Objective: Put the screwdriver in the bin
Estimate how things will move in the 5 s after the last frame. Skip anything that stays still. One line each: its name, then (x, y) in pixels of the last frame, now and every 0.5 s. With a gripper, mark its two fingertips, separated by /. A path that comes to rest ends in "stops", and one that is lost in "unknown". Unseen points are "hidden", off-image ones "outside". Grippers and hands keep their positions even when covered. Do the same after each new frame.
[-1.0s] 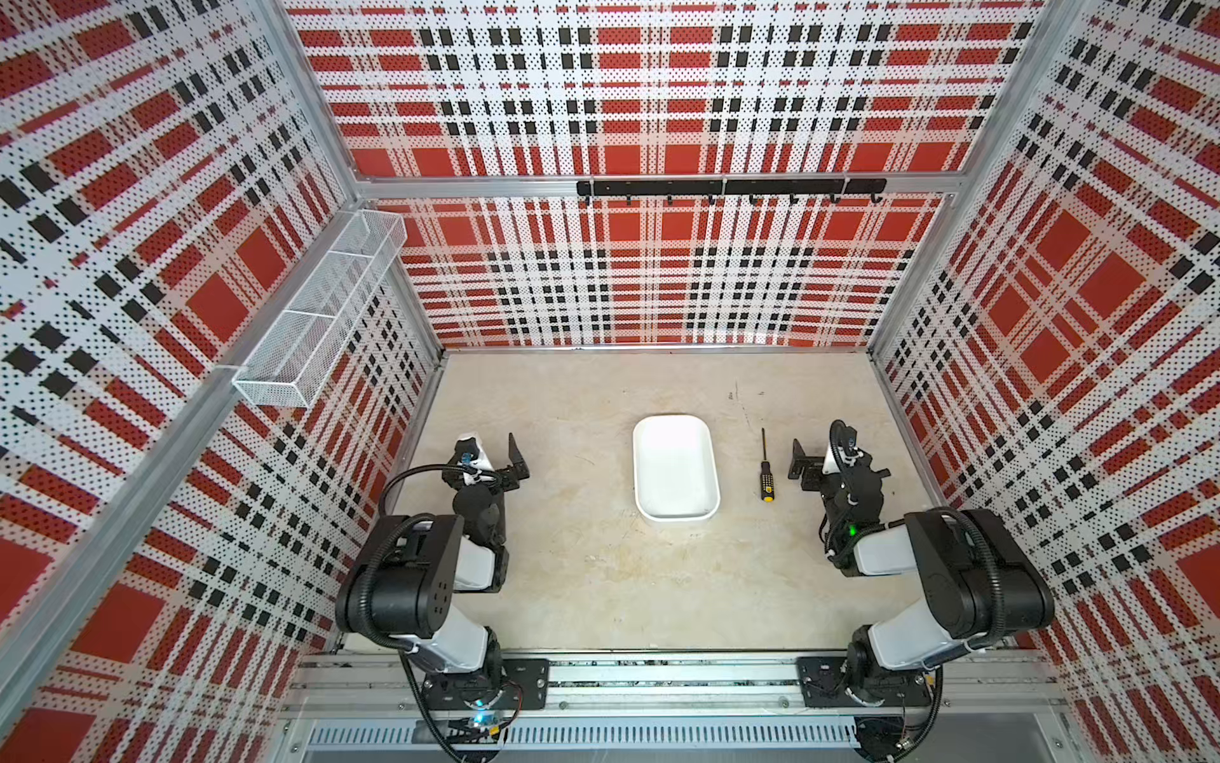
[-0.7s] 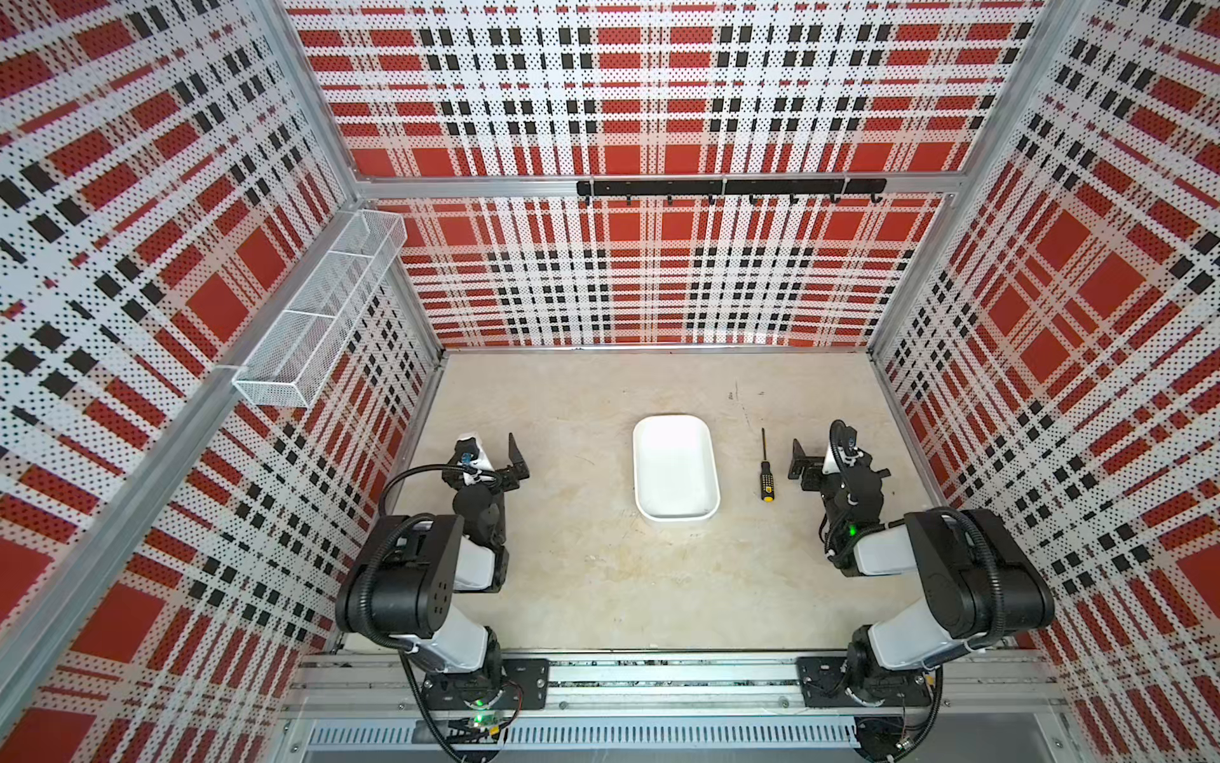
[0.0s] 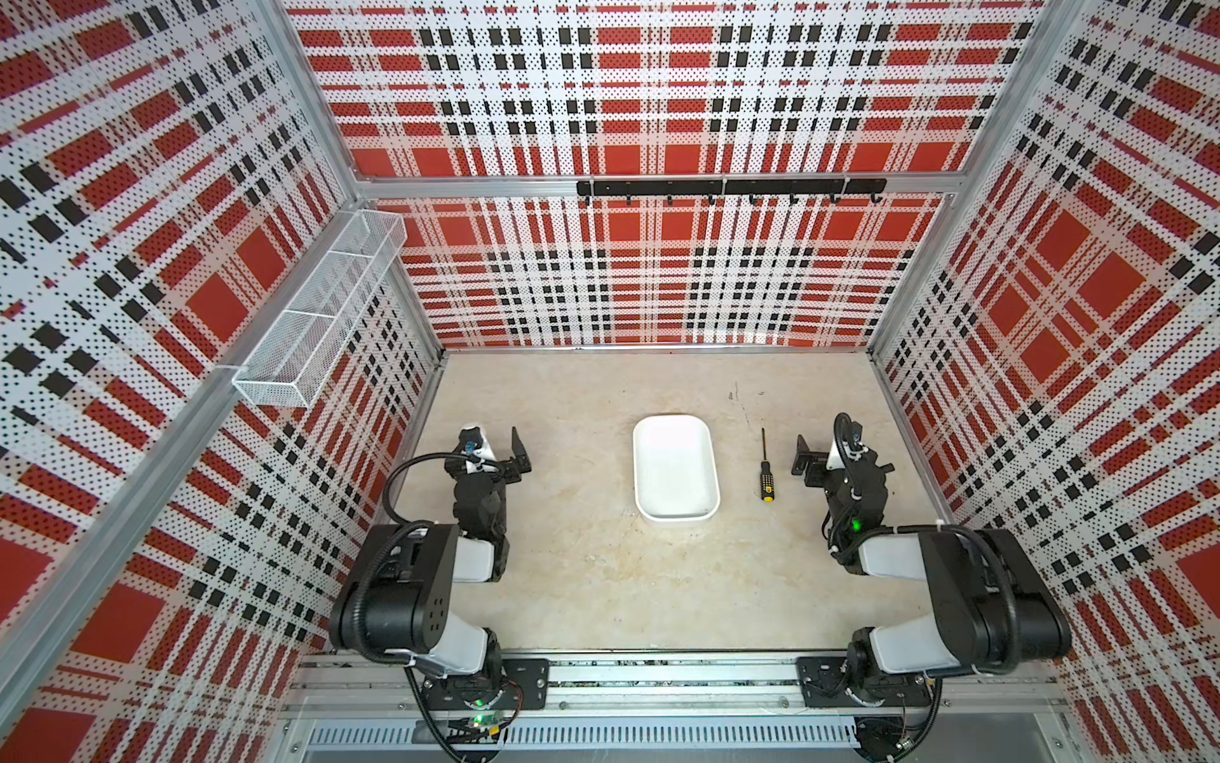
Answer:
black and yellow screwdriver: (766, 469) (766, 469) (766, 469) (766, 469) (766, 469) (765, 469) (757, 455) (737, 428) (689, 433) (678, 460) (677, 470)
left gripper: (475, 427)/(515, 427) (519, 407)/(553, 408) (553, 421)/(581, 420) (571, 432)/(595, 429) (580, 441)/(602, 438) (582, 444)/(603, 442) stops
right gripper: (799, 433)/(839, 431) (792, 409)/(826, 407) (763, 447)/(781, 441) (754, 467)/(769, 461) (755, 479)/(773, 475) (757, 482)/(773, 479) (752, 469)/(765, 467) (733, 445)/(746, 443) (684, 448)/(697, 448) (671, 475)/(686, 475) (669, 484)/(684, 484)

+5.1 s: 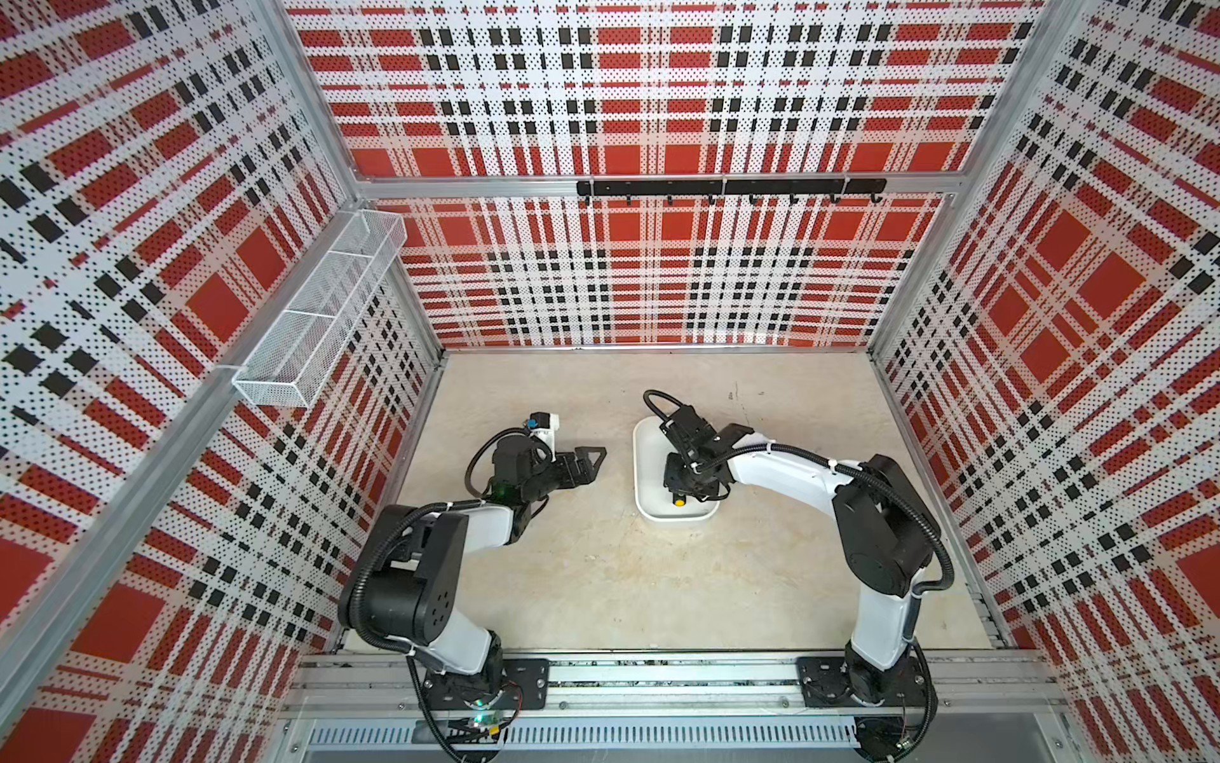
left gripper: (587, 450)/(606, 448) (587, 450)/(606, 448) (587, 448)/(606, 446) (586, 448)/(606, 448) (575, 437)/(598, 436) (550, 421)/(577, 417) (519, 414)/(551, 412) (497, 416)/(536, 418) (491, 414)/(531, 416) (487, 426)/(529, 428) (483, 436)/(525, 436)
right gripper: (669, 485)/(684, 485) (668, 487)/(684, 487) (667, 488)/(684, 488) (667, 487)/(687, 487) (686, 463)/(704, 467) (731, 439)/(750, 444) (773, 444)/(805, 444) (784, 448)/(833, 448) (795, 441)/(842, 440) (807, 436)/(846, 436) (804, 435)/(843, 435)

